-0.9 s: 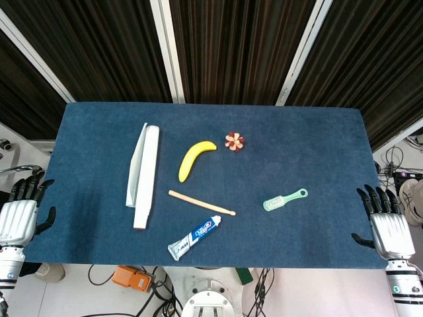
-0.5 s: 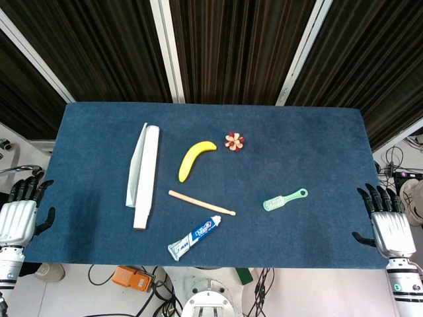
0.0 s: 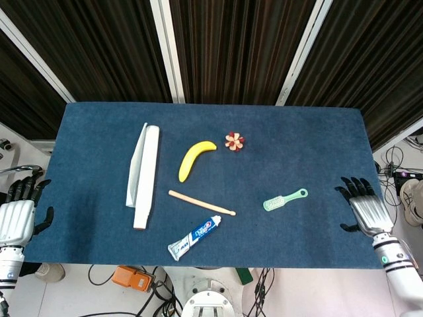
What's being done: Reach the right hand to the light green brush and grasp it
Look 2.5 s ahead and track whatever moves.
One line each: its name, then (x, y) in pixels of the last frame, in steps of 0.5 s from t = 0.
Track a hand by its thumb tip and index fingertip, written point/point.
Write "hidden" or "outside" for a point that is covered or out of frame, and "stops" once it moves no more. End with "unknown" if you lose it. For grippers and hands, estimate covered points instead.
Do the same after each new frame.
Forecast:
right robot hand: (341, 225)/(336, 188) (315, 206)/(305, 179) (296, 203)/(290, 186) (291, 201)/(287, 190) stops

